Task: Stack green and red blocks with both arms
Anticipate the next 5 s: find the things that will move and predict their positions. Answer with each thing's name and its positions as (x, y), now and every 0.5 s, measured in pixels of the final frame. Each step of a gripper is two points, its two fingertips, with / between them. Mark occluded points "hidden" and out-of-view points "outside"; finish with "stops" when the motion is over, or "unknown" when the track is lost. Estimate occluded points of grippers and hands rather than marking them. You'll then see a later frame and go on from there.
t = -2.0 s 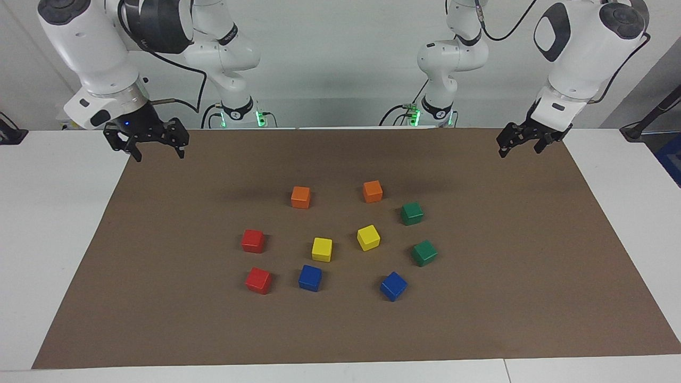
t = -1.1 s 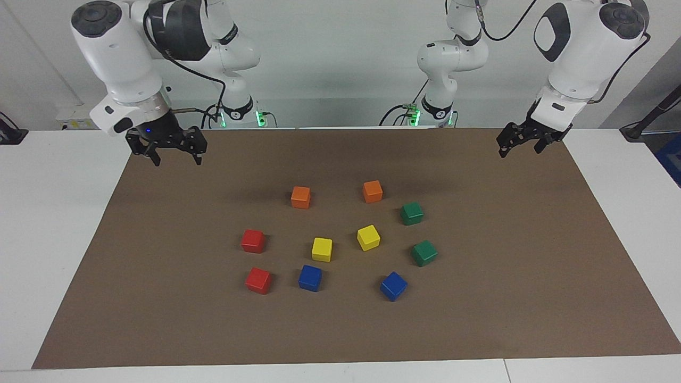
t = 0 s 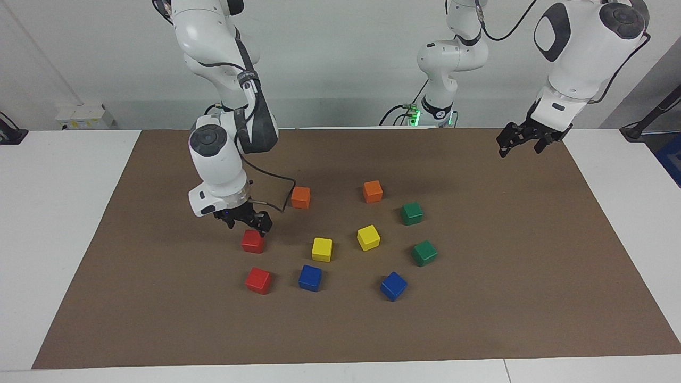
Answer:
red block: (252, 240) (252, 240) (252, 243) (244, 243) (177, 233) (171, 234) (171, 234) hidden (171, 234) stops
green block: (412, 214) (412, 214) (412, 214) (412, 214) (412, 214) (412, 214) (457, 219) (496, 227) (505, 232) stops
robot's left gripper: (504, 154)/(537, 150) (504, 154)/(537, 150) (503, 154)/(535, 149) (426, 181)/(457, 178) (406, 209)/(433, 204) (398, 219)/(420, 214) (438, 223)/(454, 220) (498, 231)/(515, 231) (495, 235)/(514, 235) (439, 252)/(466, 242) (422, 269)/(446, 256)
robot's right gripper: (235, 228)/(263, 236) (242, 237)/(270, 244) (244, 244)/(266, 249) (239, 245)/(255, 248) (168, 236)/(186, 236) (167, 239)/(184, 239) (153, 234)/(186, 235) (197, 246)/(230, 253) (234, 273)/(264, 283) (241, 283)/(270, 292) (247, 287)/(268, 293)

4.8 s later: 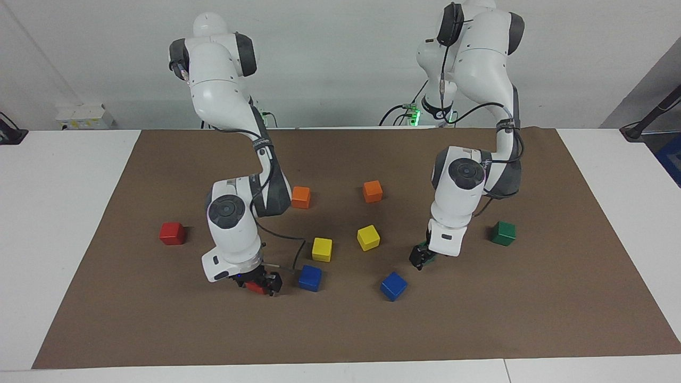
red block: (256, 283) (252, 281) (203, 246) (162, 227) stops
green block: (425, 253) (426, 254) (446, 245) (525, 229) (520, 228) (515, 227) stops
robot's left gripper: (421, 268)/(445, 255) (417, 267)/(439, 253) (441, 255)/(457, 249) (517, 233)/(536, 235) (505, 231)/(523, 235) (504, 230)/(522, 235) (505, 230)/(522, 235) (504, 230)/(522, 235) (502, 230)/(521, 235) (499, 224)/(530, 232) (524, 184)/(560, 188)
robot's right gripper: (244, 285)/(272, 294) (247, 286)/(264, 291) (199, 253)/(218, 254) (158, 235)/(177, 234) (160, 236)/(178, 235) (159, 235)/(179, 235) (152, 234)/(183, 233) (141, 199)/(177, 196) (144, 154)/(181, 150) (148, 161)/(185, 157) (145, 165)/(182, 161)

